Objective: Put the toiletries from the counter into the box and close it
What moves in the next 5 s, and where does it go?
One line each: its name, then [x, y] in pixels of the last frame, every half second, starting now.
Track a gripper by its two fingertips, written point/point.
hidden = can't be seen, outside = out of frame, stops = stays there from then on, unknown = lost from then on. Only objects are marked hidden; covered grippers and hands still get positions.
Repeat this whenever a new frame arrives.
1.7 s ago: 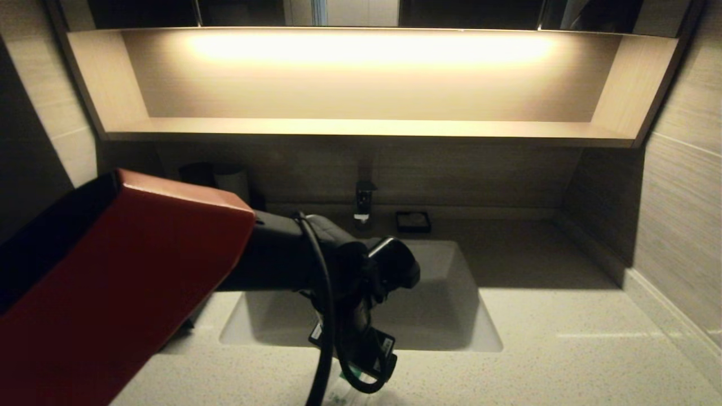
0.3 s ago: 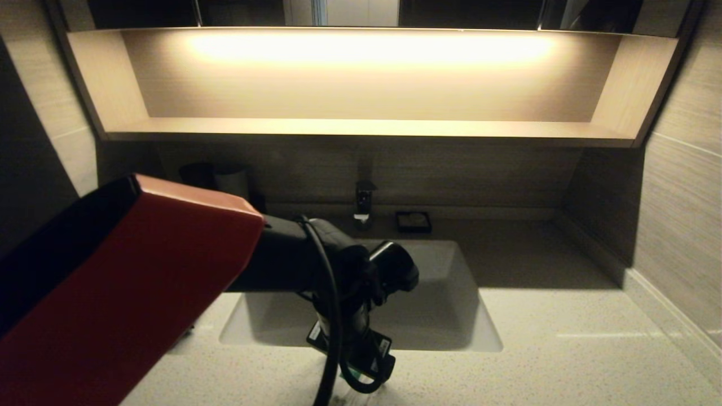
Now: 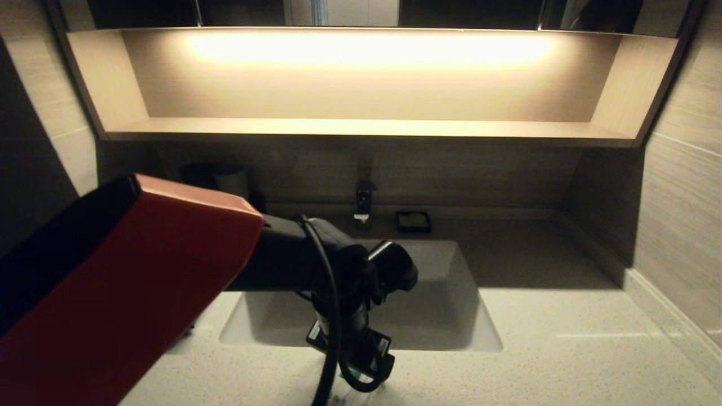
robot's left gripper: [325, 348]/[381, 378] [325, 348]/[381, 378] [325, 349]/[381, 379] [326, 349]/[382, 378] [326, 347]/[383, 372] [325, 347]/[382, 370] [326, 348]/[384, 371] [328, 347]/[386, 367] [328, 347]/[386, 368] [329, 348]/[384, 368] [348, 358]/[357, 361]

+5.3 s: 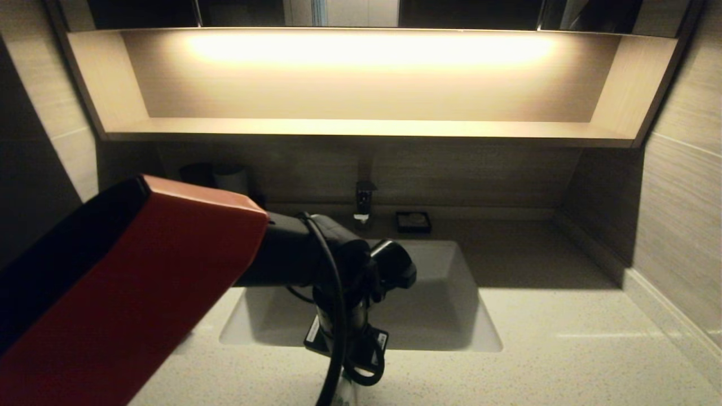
white sachet with green label: [343, 390] [342, 381] [336, 352] [283, 307] [232, 282] [191, 273] [178, 272] [176, 274] [179, 275] [181, 277] [183, 281]
robot's left gripper: [348, 364]/[349, 364] [351, 354]/[353, 354] [339, 321]/[341, 321] [284, 279]/[285, 279] [233, 261]/[234, 261] [191, 251]/[193, 251] [177, 253]/[179, 253] [175, 255]/[177, 255] [180, 256]/[182, 256] [182, 257]/[183, 257] [183, 262]/[184, 262]

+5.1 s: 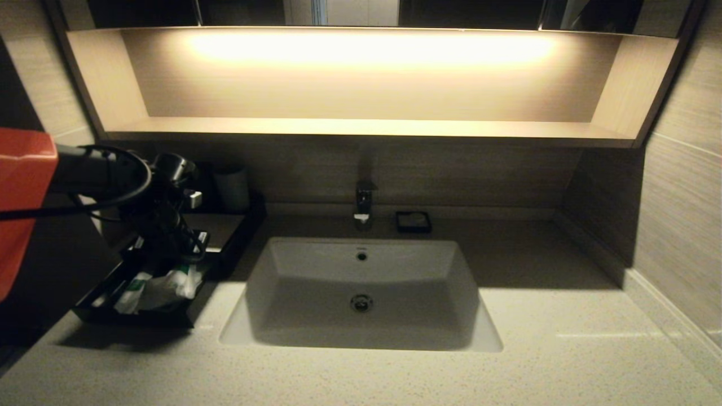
robot's left gripper: [183, 263]/[184, 263] [185, 269]/[186, 269] [185, 272]/[186, 272] [169, 268]/[197, 270] [149, 259]/[196, 263] [104, 264]/[167, 266] [93, 271]/[112, 269] [84, 286]/[86, 285] [69, 300]/[71, 300] [41, 324]/[43, 324] [51, 340]/[53, 339]

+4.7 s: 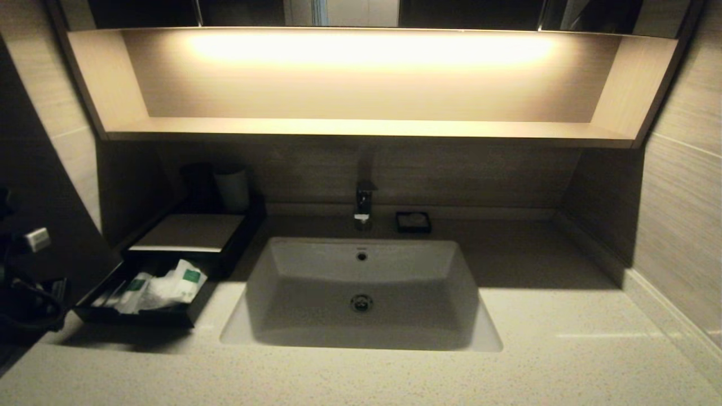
robot's left gripper: [45, 334]/[47, 333] [55, 342]/[57, 342] [47, 341]/[49, 341] [50, 348]/[52, 348] [106, 292]/[108, 291] [142, 281]/[143, 281] [155, 282]/[157, 282] [158, 284]/[160, 283] [139, 286]/[141, 286] [126, 288]/[128, 288] [128, 271]/[129, 271]

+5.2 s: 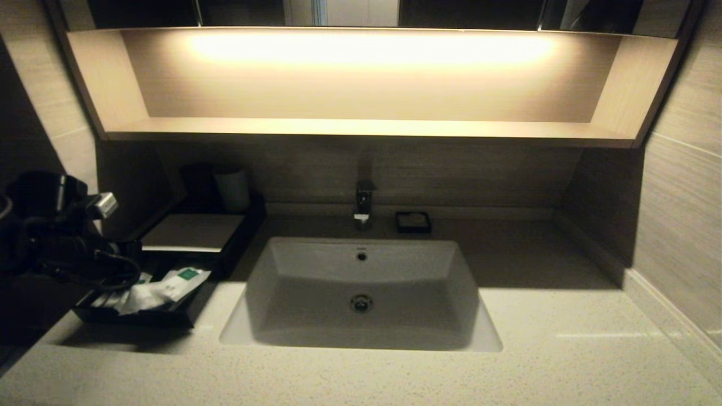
robot's left gripper: [130, 269]/[131, 269] [134, 278]/[136, 278] [137, 292]/[138, 292] [136, 297]/[137, 297] [133, 299]/[135, 299] [137, 304]/[139, 304] [139, 298]/[140, 298] [140, 298]/[142, 298] [139, 293]/[140, 292] [135, 274]/[136, 274] [139, 275]/[141, 275]

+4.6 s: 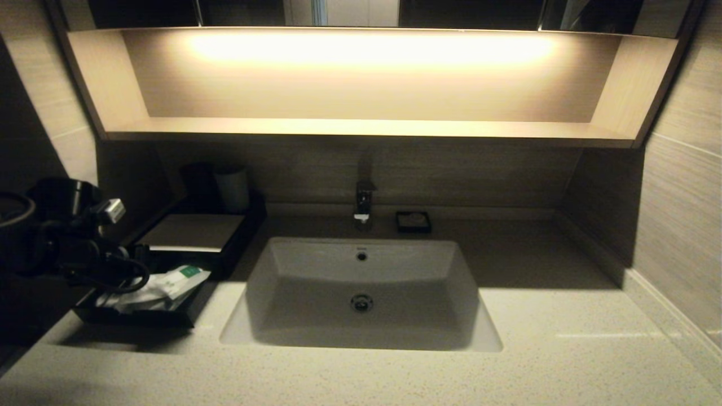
robot's left gripper: [135, 274]/[137, 273] [139, 277]/[141, 276] [139, 288]/[140, 288] [135, 280]/[137, 280] [134, 264]/[136, 264] [159, 274]/[160, 274] [156, 277]/[158, 277] [156, 280]/[157, 280] [149, 279]/[151, 279] [142, 282]/[144, 282] [142, 291]/[144, 290]

